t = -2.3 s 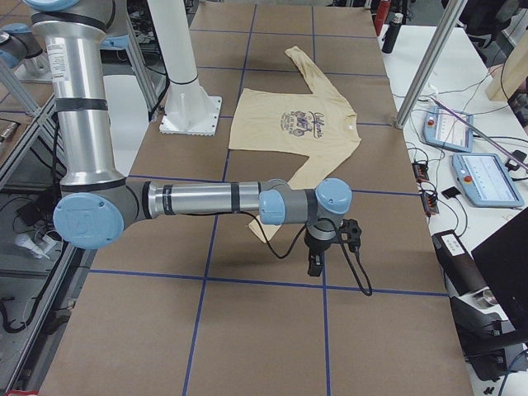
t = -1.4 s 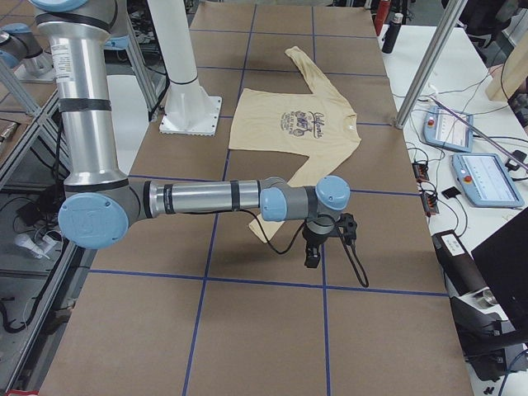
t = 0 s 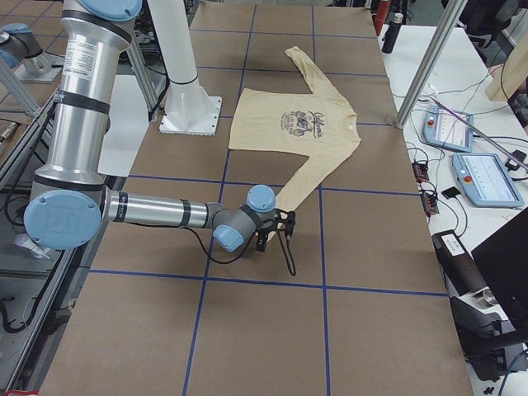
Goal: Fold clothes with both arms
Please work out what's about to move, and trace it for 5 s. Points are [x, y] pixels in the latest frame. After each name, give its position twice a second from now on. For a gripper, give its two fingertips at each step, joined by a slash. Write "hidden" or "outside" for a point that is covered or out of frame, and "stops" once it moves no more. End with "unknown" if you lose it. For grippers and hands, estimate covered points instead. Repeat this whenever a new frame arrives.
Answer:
pale yellow long-sleeved shirt: [300, 130] [300, 130] [300, 130] [300, 130] [301, 129] [302, 127] [303, 124] [303, 122] [303, 119] stops
robot's left gripper: outside outside outside outside outside outside outside outside outside outside [307, 3]/[300, 8]
robot's right gripper: [268, 224]/[263, 246] [267, 228]/[263, 246] [266, 232]/[263, 246] [264, 238]/[264, 238] [268, 222]/[268, 222] [293, 179]/[293, 179] [319, 128]/[319, 128] [324, 90]/[324, 91] [324, 73]/[324, 74] [327, 74]/[327, 75] [331, 59]/[328, 70]

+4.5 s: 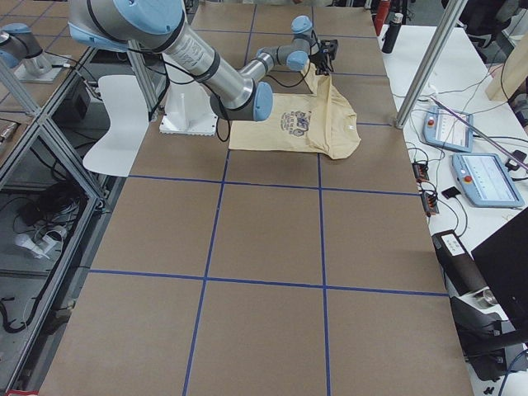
robot's left gripper: outside [306, 4]/[300, 8] [304, 17]/[299, 20] [303, 36]/[299, 42] [300, 37]/[295, 44] [298, 39]/[294, 45] [298, 41]/[295, 46] [297, 43]/[294, 48] [296, 46]/[293, 50] stops
robot's right gripper: [327, 74]/[327, 75] [331, 58]/[328, 70] [327, 68]/[322, 84] [319, 96]/[315, 113] [315, 110]/[310, 128] [314, 113]/[309, 131] [312, 116]/[307, 134] stops

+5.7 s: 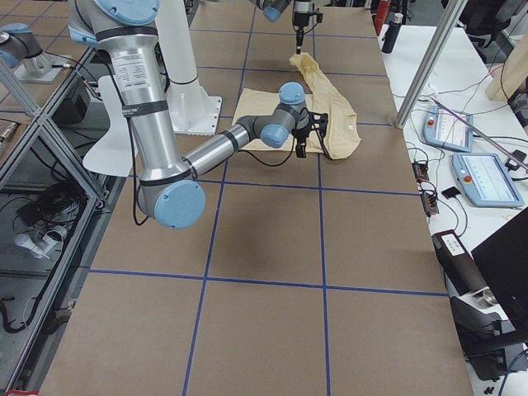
robot's left gripper: [298, 54]/[298, 54] [303, 73]/[303, 73] [320, 83]/[321, 83] [334, 103]/[335, 103] [337, 119]/[338, 119] [334, 123]/[340, 123] [317, 110]/[325, 108] [303, 88]/[305, 87] [302, 69]/[300, 69] stops
robot's right gripper: [307, 138]/[304, 157] [302, 172]/[302, 191] [299, 188]/[299, 207] [298, 190]/[299, 210] [298, 192]/[298, 211] [297, 192]/[298, 212] [290, 171]/[287, 190] [269, 141]/[260, 157] [242, 136]/[232, 150] [237, 140]/[229, 152] [236, 142]/[230, 149]

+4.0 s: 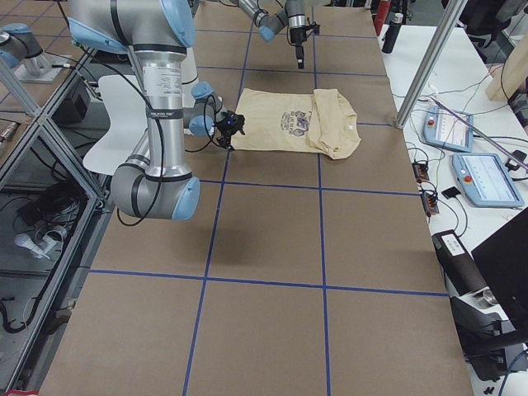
robot's left gripper: [302, 70]/[301, 69] [300, 66]/[299, 66] [299, 67]/[299, 67] [299, 68]/[299, 68] [292, 76]/[295, 77] [267, 84]/[270, 89] [250, 81]/[253, 87] [246, 85]/[249, 91] [246, 87]/[248, 91] stops
robot's right gripper: [243, 135]/[233, 149] [238, 140]/[228, 152] [236, 141]/[230, 149] [234, 144]/[232, 147] stops

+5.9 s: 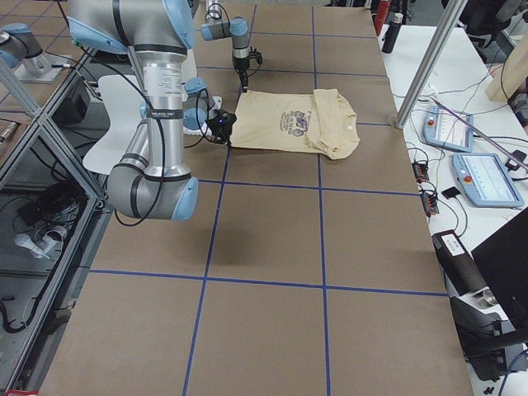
pale yellow long-sleeved shirt: [305, 122] [304, 122] [302, 122] [296, 120] [290, 117] [290, 118] [295, 118] [302, 118] [308, 118] stops
robot's left gripper: [245, 90]/[245, 93] [243, 91]/[244, 92] [241, 90]/[241, 90] [230, 83]/[230, 83] [223, 73]/[224, 74] [229, 74]/[229, 74] [259, 71]/[259, 71] [288, 66]/[288, 66] [302, 67]/[302, 68] [312, 73]/[312, 74] [317, 80]/[317, 80]
robot's right gripper: [230, 146]/[230, 146] [230, 146]/[230, 146] [230, 146]/[230, 146] [228, 142]/[228, 143] [220, 132]/[220, 132] [228, 128]/[228, 128] [262, 127]/[261, 128] [296, 131]/[296, 131] [326, 136]/[326, 136] [342, 143]/[342, 143] [343, 141]/[343, 142]

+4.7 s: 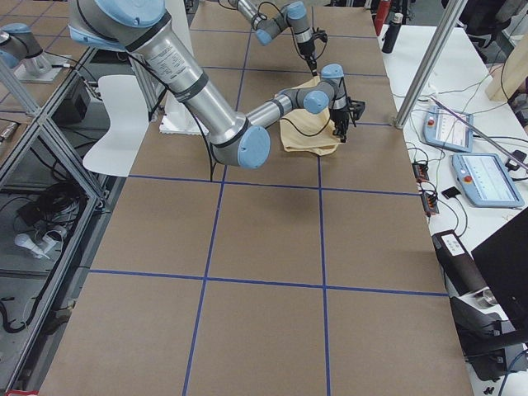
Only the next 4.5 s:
robot's left gripper: [315, 76]/[315, 76] [318, 81]/[318, 82] [319, 83]/[319, 84] [319, 80]/[322, 83] [320, 71]/[325, 76] stops
robot's right gripper: [344, 142]/[343, 142] [342, 142]/[342, 143] [341, 141]/[341, 143] [340, 128]/[334, 140] [323, 117]/[314, 133] [296, 121]/[287, 136] [289, 132]/[279, 146] [287, 140]/[277, 153] [285, 145]/[278, 153] [284, 148]/[282, 150]

